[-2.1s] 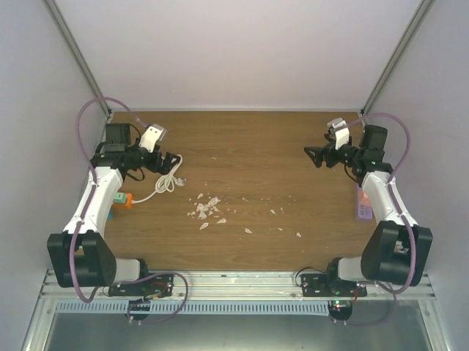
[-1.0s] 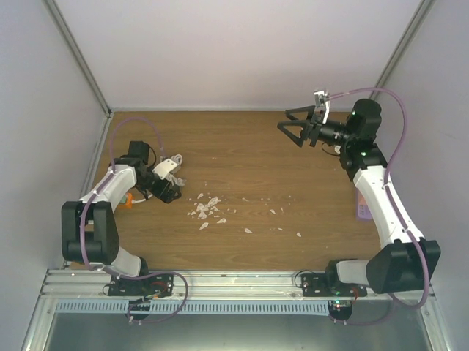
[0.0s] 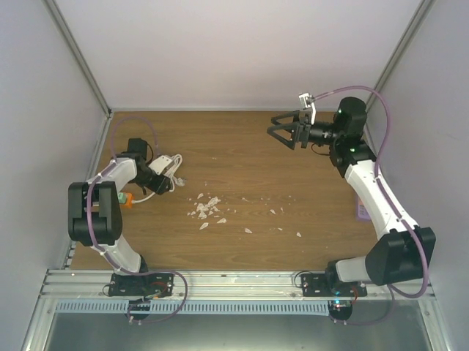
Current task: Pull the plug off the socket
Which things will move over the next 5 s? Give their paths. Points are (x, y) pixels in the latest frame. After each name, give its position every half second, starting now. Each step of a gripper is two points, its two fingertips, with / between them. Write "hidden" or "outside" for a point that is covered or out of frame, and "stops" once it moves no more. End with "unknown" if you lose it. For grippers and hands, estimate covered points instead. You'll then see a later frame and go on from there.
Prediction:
orange power strip: (111, 199) (118, 198) (139, 198) (169, 200) (195, 201) (205, 201) (210, 201) (210, 201) (210, 201) (214, 199) (223, 196)
white coiled cord: (169, 178) (184, 180) (210, 194) (241, 210) (267, 211) (277, 214) (282, 215) stops
blue plug: hidden hidden (138, 208) (165, 208) (193, 211) (204, 211) (209, 212) (209, 212) (209, 212) (208, 210) (210, 202)
green plug: (120, 197) (121, 196) hidden hidden (207, 200) (217, 201) (221, 202) (221, 202) (222, 202) (223, 203) (228, 202)
white cube adapter: hidden hidden hidden hidden hidden hidden (207, 195) (207, 195) (208, 195) (211, 194) (221, 189)
robot's left gripper: (159, 182)/(170, 189) (169, 184)/(171, 186) (197, 196)/(199, 199) (226, 213)/(227, 215) (252, 211)/(252, 214) (267, 212)/(267, 216) (247, 181)/(250, 205) (175, 181)/(185, 200) (178, 189)/(184, 201) (188, 195)/(190, 201) (209, 184)/(211, 190)
robot's right gripper: (268, 130)/(272, 120) (292, 134)/(301, 126) (300, 142)/(315, 131) (302, 150)/(319, 138) (305, 148)/(323, 135) (308, 144)/(329, 131) (305, 144)/(324, 129) (277, 164)/(288, 141) (267, 183)/(275, 159) (266, 188)/(274, 165) (266, 189)/(274, 167)

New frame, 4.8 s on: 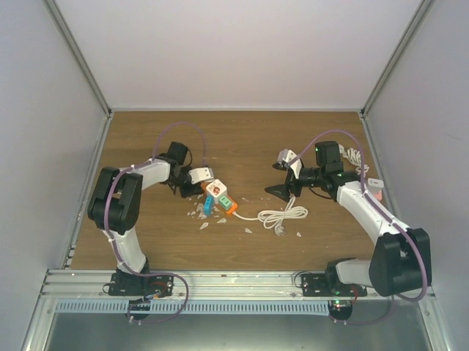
orange power strip: (219, 197) (227, 194) (227, 194) (227, 194) (227, 194) (227, 194) (227, 195) (226, 193) (224, 192) (224, 191) (226, 188)
white cube adapter: (216, 190) (225, 187) (225, 187) (225, 187) (225, 187) (224, 187) (224, 187) (224, 186) (221, 185) (222, 184) (224, 181)
robot's left gripper: (201, 187)/(203, 193) (204, 171)/(209, 182) (191, 180)/(200, 198) (203, 194)/(211, 210) (208, 197)/(213, 207) (205, 196)/(208, 203) (206, 194)/(209, 201) (206, 196)/(209, 200) (205, 196)/(207, 200) (202, 198)/(204, 201) (197, 203)/(198, 207)
robot's right gripper: (266, 190)/(273, 167) (264, 186)/(274, 164) (245, 189)/(258, 170) (231, 193)/(245, 174) (225, 199)/(239, 181) (221, 200)/(234, 181) (220, 196)/(232, 180) (221, 194)/(232, 180) (220, 194)/(231, 181) (220, 193)/(230, 181) (223, 189)/(234, 176)

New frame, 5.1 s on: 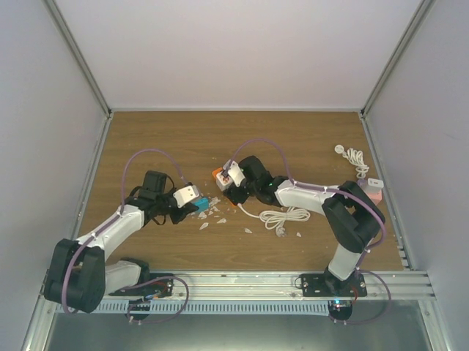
blue plug: (201, 205) (205, 205) (211, 201) (213, 204) (213, 205) (213, 205) (213, 203) (211, 201) (210, 199) (209, 196) (207, 190)
robot's left gripper: (196, 205)/(198, 208) (199, 204)/(200, 208) (205, 197)/(205, 201) (205, 202)/(204, 207) (205, 202)/(204, 207) (206, 202)/(205, 207) (206, 200)/(205, 205) (205, 198)/(205, 203) (204, 197)/(204, 201) (203, 196)/(203, 200) (202, 188)/(202, 192)
robot's right gripper: (223, 193)/(236, 177) (219, 187)/(232, 163) (235, 185)/(241, 157) (237, 194)/(236, 164) (230, 196)/(227, 169) (224, 201)/(220, 175) (224, 202)/(219, 176) (221, 200)/(219, 174) (217, 201)/(216, 176) stops

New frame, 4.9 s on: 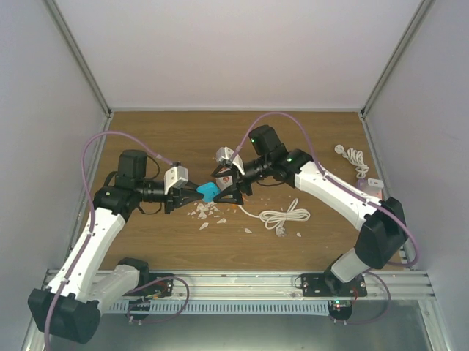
blue plug: (209, 192) (193, 171) (164, 151) hidden hidden hidden hidden hidden hidden hidden (135, 146)
white cube adapter: (226, 180) (226, 180) (226, 180) (226, 180) (226, 180) (226, 180) (226, 180) (226, 180) (226, 180) (226, 180) (222, 188)
robot's left gripper: (202, 190)/(203, 195) (187, 170)/(190, 174) (152, 149)/(155, 152) (135, 135)/(138, 138) (130, 138)/(133, 141) (131, 142)/(137, 149) (134, 137)/(151, 153) (138, 137)/(157, 154) (139, 143)/(161, 160) (139, 143)/(162, 160) (149, 151)/(169, 170)
robot's right gripper: (214, 200)/(213, 176) (221, 201)/(219, 175) (224, 203)/(223, 177) (225, 202)/(225, 176) (225, 201)/(225, 176) (224, 201)/(225, 176) (223, 196)/(227, 172) (221, 187)/(234, 167) (219, 186)/(234, 169) (220, 186)/(232, 175) (220, 194)/(226, 181)

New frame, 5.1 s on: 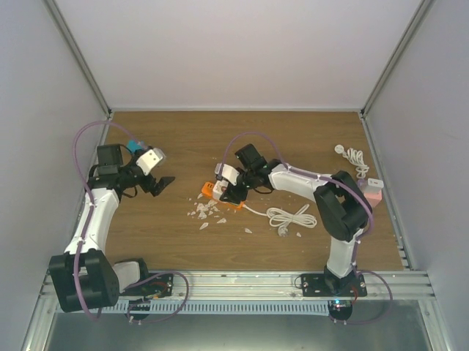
orange power strip: (223, 197) (221, 205) stops
green plug: hidden hidden hidden (234, 207) (234, 207) (234, 207) (234, 206) (238, 198) (244, 185) (247, 169) (243, 156)
white cube adapter: (221, 191) (220, 201) stops
robot's left gripper: (157, 158)/(174, 178) (174, 178)/(183, 200) (188, 185)/(193, 209) (212, 190)/(213, 216) (220, 189)/(219, 213) (221, 194)/(221, 210) (221, 195)/(220, 211) (221, 195)/(220, 211) (221, 195)/(220, 211) (215, 180)/(219, 206) (200, 147)/(215, 173)
robot's right gripper: (221, 199)/(225, 185) (222, 213)/(221, 197) (224, 217)/(222, 193) (238, 222)/(237, 201) (236, 213)/(238, 199) (235, 211)/(236, 201) (234, 209)/(234, 203) (235, 205)/(236, 198) (243, 189)/(244, 183) (248, 172)/(250, 167) (244, 152)/(247, 149)

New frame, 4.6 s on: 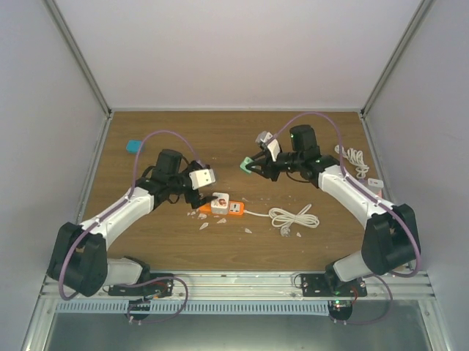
green plug: (247, 165) (242, 153) (233, 151) (233, 150) hidden hidden (184, 154) (165, 159) hidden hidden hidden
robot's left gripper: (210, 172)/(217, 198) (201, 142)/(216, 167) (219, 141)/(231, 163) (226, 147)/(234, 162) (225, 145)/(234, 161) (225, 148)/(231, 159) (200, 152)/(207, 161) (150, 161)/(160, 167) (128, 170)/(137, 174) (126, 172)/(135, 176) (122, 171)/(138, 177)
robot's right gripper: (247, 166)/(250, 161) (243, 149)/(246, 147) (233, 150)/(237, 148) (231, 149)/(234, 148) (230, 148)/(233, 147) (228, 150)/(235, 147) (229, 157)/(242, 143) (233, 175)/(243, 155) (237, 187)/(245, 165) stops

